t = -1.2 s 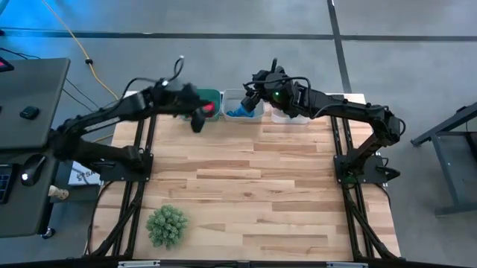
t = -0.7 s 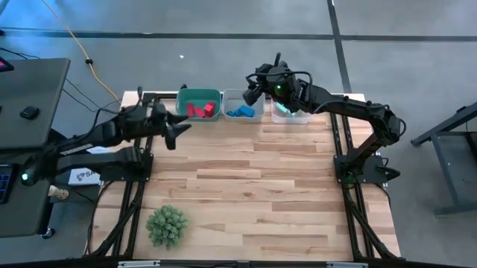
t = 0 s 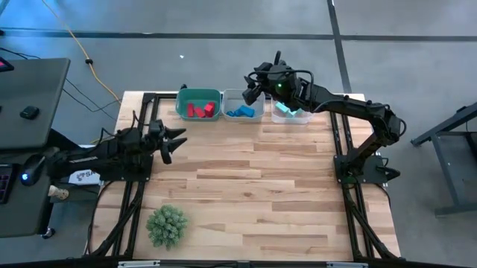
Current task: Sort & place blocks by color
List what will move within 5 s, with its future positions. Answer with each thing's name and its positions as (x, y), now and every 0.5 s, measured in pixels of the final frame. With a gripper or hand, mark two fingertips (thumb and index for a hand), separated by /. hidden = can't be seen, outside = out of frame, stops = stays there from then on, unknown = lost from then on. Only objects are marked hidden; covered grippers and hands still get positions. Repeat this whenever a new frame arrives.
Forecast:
robot's right gripper: (245, 77)/(254, 69) (249, 74)/(258, 66) (280, 92)/(287, 83) (289, 115)/(293, 104) (304, 135)/(305, 124) (307, 149)/(307, 139) (304, 157)/(302, 148) (300, 160)/(298, 151) stops

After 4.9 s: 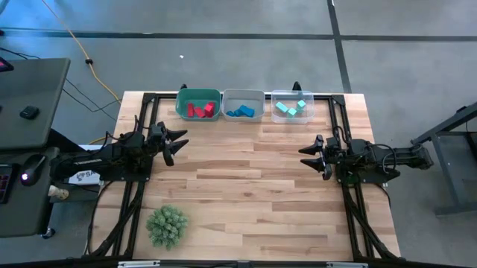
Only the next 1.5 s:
human hand: outside (14, 178)/(25, 181) (17, 170)/(31, 159) (18, 172)/(31, 160)

